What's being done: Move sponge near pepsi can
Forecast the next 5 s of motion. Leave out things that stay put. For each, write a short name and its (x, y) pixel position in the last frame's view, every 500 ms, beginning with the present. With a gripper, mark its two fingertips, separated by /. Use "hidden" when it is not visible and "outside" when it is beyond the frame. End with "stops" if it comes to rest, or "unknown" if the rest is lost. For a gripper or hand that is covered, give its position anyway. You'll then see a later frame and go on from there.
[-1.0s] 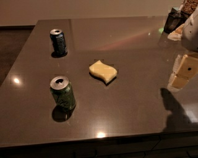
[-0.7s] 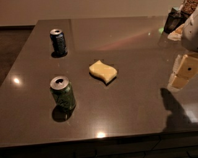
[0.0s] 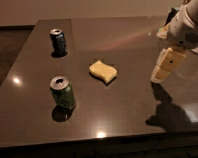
yellow sponge: (103, 72) (103, 72) (103, 72) (103, 72) (103, 72) (103, 72) (103, 72) (102, 68) (99, 60) (91, 54) (85, 53)
robot gripper: (154, 81)/(158, 35) (134, 76)/(143, 37) (117, 76)/(128, 41) (108, 80)/(118, 47) (103, 83)/(112, 52) (100, 84)/(109, 56) (100, 83)/(107, 61) (102, 75)/(105, 64) (99, 64)/(102, 55) (92, 58)/(95, 49) (85, 58)/(88, 49)

